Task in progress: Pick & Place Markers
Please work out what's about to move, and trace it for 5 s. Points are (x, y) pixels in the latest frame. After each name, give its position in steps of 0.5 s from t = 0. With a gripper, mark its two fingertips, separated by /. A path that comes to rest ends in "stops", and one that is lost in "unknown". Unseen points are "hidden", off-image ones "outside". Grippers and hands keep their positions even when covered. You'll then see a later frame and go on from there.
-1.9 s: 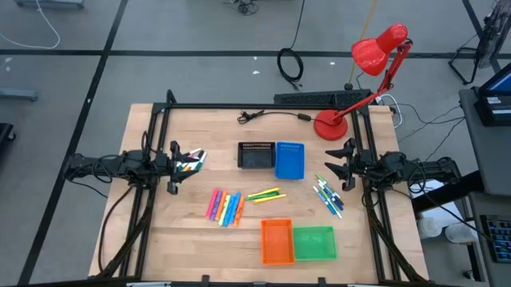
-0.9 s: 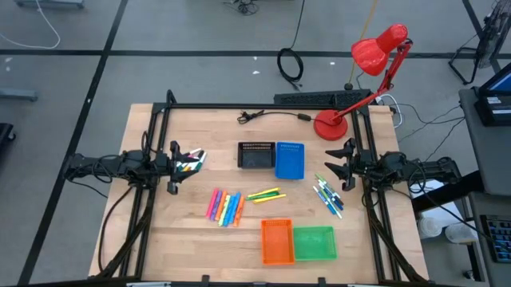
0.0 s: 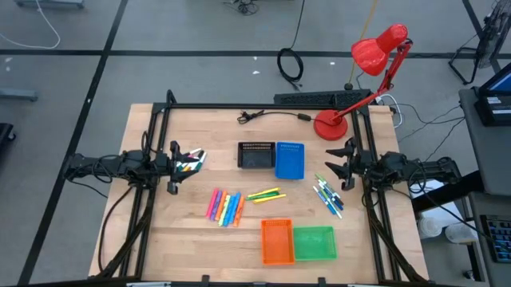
robot's right gripper: (323, 164)/(324, 154) (327, 158)/(327, 150) (329, 157)/(328, 150) (313, 177)/(311, 169) (313, 178)/(318, 171) (332, 178)/(339, 173) (333, 185)/(340, 180) (328, 187)/(334, 181) (327, 189)/(333, 183) (333, 186)/(335, 183) (332, 184)/(332, 184)

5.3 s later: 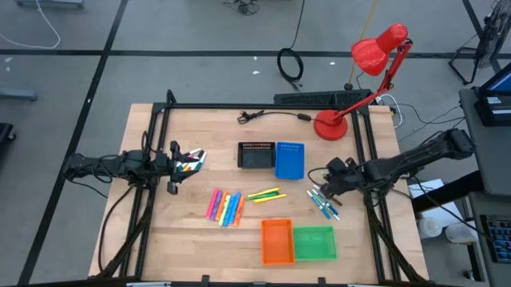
green and white marker: hidden (304, 167) (299, 160) (295, 157) (293, 160) stops
robot's right gripper: (326, 175)/(326, 175) (308, 168)/(308, 168) (297, 157)/(297, 157) (294, 158)/(295, 157) (293, 159)/(296, 156) (289, 182)/(291, 176) (315, 187)/(319, 180) (322, 190)/(325, 183) (324, 193)/(327, 187) (327, 192)/(329, 188) (328, 190)/(328, 190)

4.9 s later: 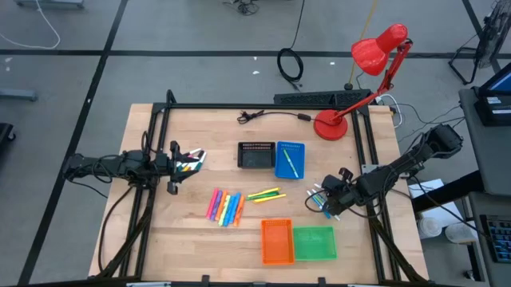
black and white marker: (328, 194) (326, 194) (313, 192) (296, 177) (290, 162) (291, 157) (291, 158) (291, 161) stops
robot's right gripper: (328, 191)/(328, 190) (327, 192)/(327, 191) (310, 189)/(310, 189) (289, 174)/(289, 174) (288, 155)/(289, 155) (290, 153)/(291, 153) (289, 154)/(291, 152) (286, 159)/(288, 157) (292, 199)/(293, 188) (318, 193)/(322, 186) (322, 195)/(326, 189)

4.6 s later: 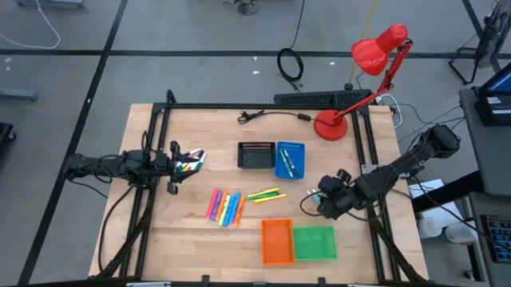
dark blue and white marker: (325, 202) (325, 202) (325, 201) (326, 200) (327, 197) (325, 184) (313, 170) (301, 156) (295, 156) stops
robot's right gripper: (319, 194)/(323, 187) (322, 196)/(325, 190) (324, 197)/(327, 191) (329, 191)/(331, 190) (328, 190)/(328, 189) (318, 178)/(319, 178) (304, 163)/(304, 163) (297, 149)/(297, 149) (290, 149)/(291, 149) stops

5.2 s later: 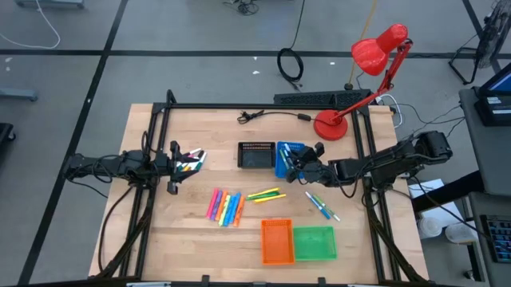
green and white marker: (327, 207) (327, 207) hidden hidden hidden hidden hidden hidden hidden (309, 193) (302, 176)
robot's right gripper: (288, 151)/(290, 150) (285, 157)/(287, 154) (285, 202)/(286, 193) (305, 203)/(308, 193) (317, 200)/(321, 193) (327, 202)/(330, 197) (333, 196)/(334, 194) (327, 194)/(328, 193) (311, 196)/(311, 196) (297, 183)/(297, 182) (288, 157)/(288, 157)

